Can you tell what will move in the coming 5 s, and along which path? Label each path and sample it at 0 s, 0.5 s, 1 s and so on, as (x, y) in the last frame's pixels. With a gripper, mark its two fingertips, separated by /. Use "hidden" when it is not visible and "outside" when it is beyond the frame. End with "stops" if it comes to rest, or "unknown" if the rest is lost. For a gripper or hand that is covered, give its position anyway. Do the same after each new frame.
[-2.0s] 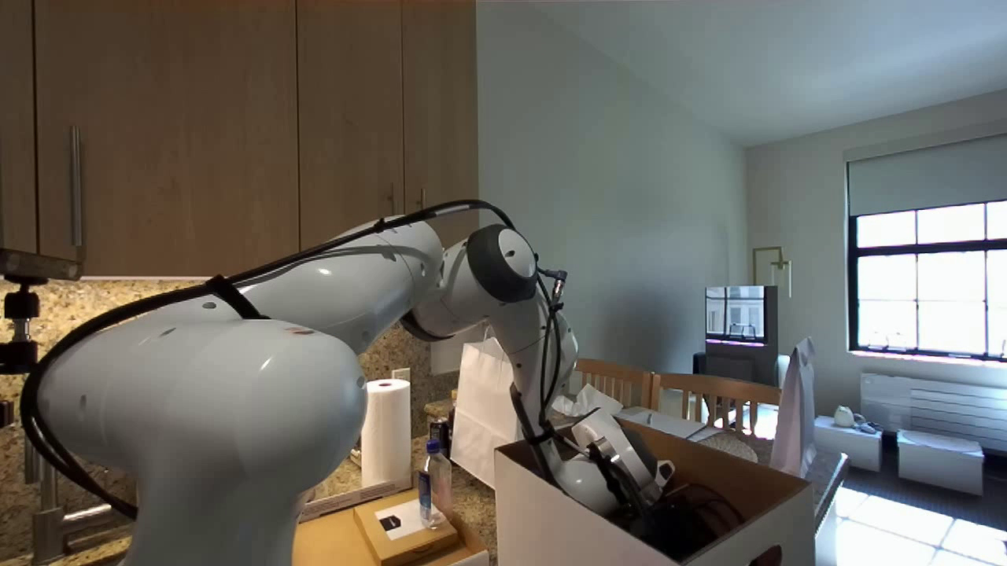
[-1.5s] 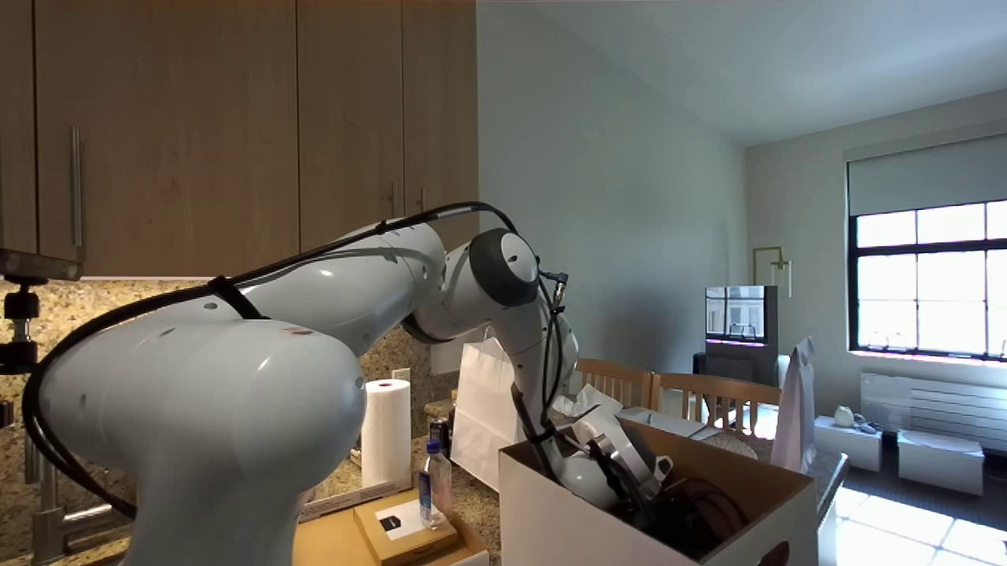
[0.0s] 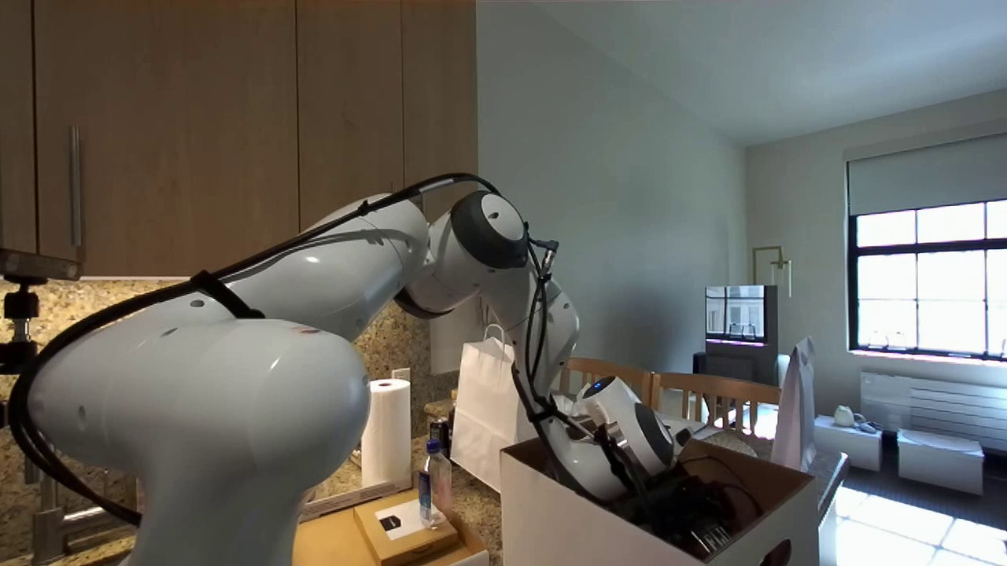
clear plastic water bottle: (714, 549) (710, 528) (707, 500) (705, 471) (671, 431) (611, 382) (535, 373) (492, 383) (455, 416) (413, 452) (402, 455)
gripper: (726, 538)/(697, 546) (718, 512)/(689, 516) (714, 491)/(686, 496) (709, 459)/(682, 467) (694, 407)/(667, 417) (616, 366)/(593, 377) (544, 358)/(522, 368) (498, 369)/(476, 378) (465, 395)/(440, 399) (403, 436)/(377, 438) (405, 439)/(379, 440)

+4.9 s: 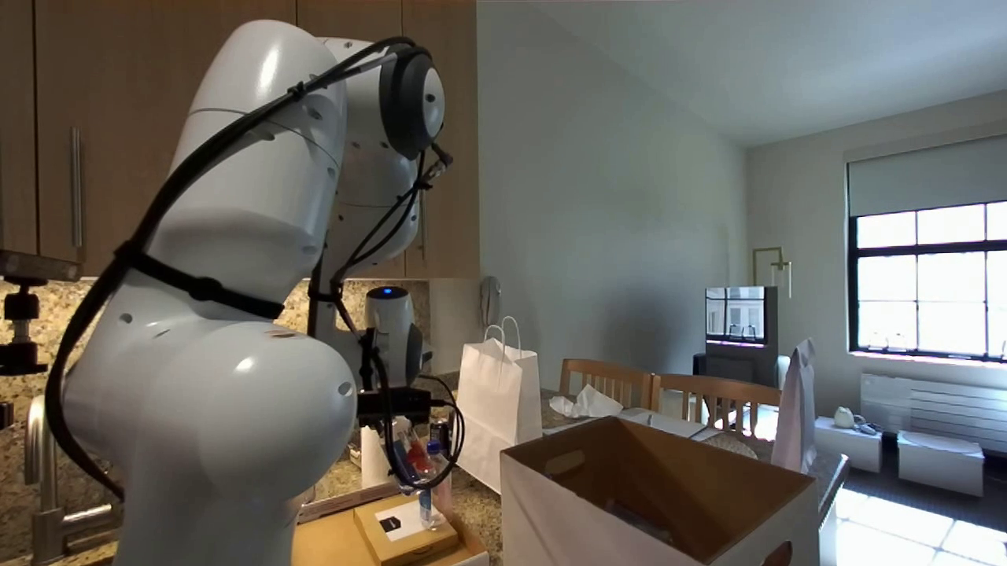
clear plastic water bottle: (411, 454) (378, 457) (346, 459) (363, 441) (389, 421) (377, 444) (360, 475) (337, 502) (319, 517) stops
clear plastic water bottle: (434, 484) (434, 484) (434, 484) (438, 483) (443, 481) (462, 492) (484, 506) (496, 513) stops
gripper: (408, 435)/(382, 436) (377, 456)/(351, 455) (349, 435)/(323, 436) (355, 417)/(331, 418) (394, 395)/(373, 393) (380, 432)/(359, 428) (362, 450)/(338, 445) (390, 436)/(356, 428) (411, 421)/(378, 414) (420, 429)/(384, 427) (432, 383)/(396, 388)

